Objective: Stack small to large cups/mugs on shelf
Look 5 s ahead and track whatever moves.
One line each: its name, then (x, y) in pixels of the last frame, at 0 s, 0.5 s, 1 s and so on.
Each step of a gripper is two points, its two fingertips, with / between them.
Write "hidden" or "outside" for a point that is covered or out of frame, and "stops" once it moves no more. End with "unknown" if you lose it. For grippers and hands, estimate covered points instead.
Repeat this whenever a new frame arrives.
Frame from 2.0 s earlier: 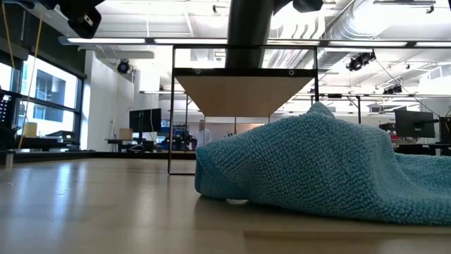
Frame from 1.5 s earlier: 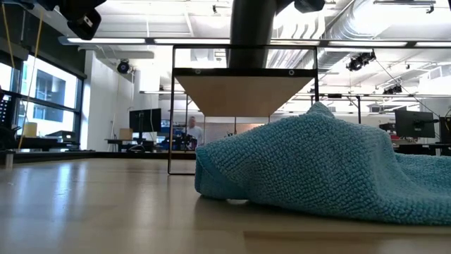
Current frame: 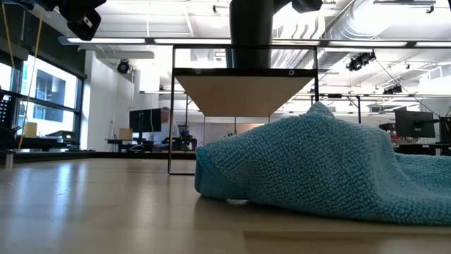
robot's right gripper: (263, 20)/(266, 22) (259, 25)/(261, 28) (256, 23)/(259, 26) (254, 21)/(260, 27) (256, 16)/(262, 22) (259, 8)/(265, 16) outside outside outside outside outside

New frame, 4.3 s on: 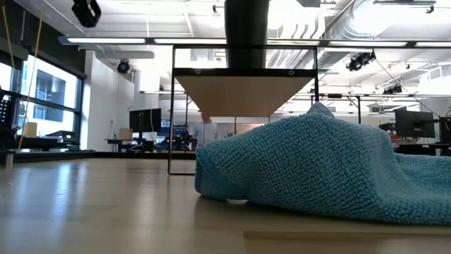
robot's left gripper: outside outside outside outside outside outside outside outside (107, 1)/outside (114, 34)/(105, 18) (113, 44)/(103, 29)
robot's right gripper: outside outside outside outside outside (368, 0)/(362, 9) outside/(362, 6) (363, 8)/(357, 15) (356, 42)/(351, 50) (356, 59)/(352, 66) (355, 64)/(351, 71)

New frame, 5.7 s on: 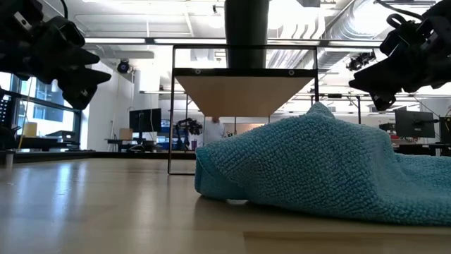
robot's left gripper: (111, 65)/(101, 49) (117, 36)/(105, 23) (116, 24)/(106, 11) (111, 12)/outside outside (111, 19)/(100, 8) (111, 39)/(98, 30) stops
robot's right gripper: (353, 78)/(349, 84) (350, 66)/(346, 71) (360, 61)/(354, 67) (361, 54)/(355, 60) stops

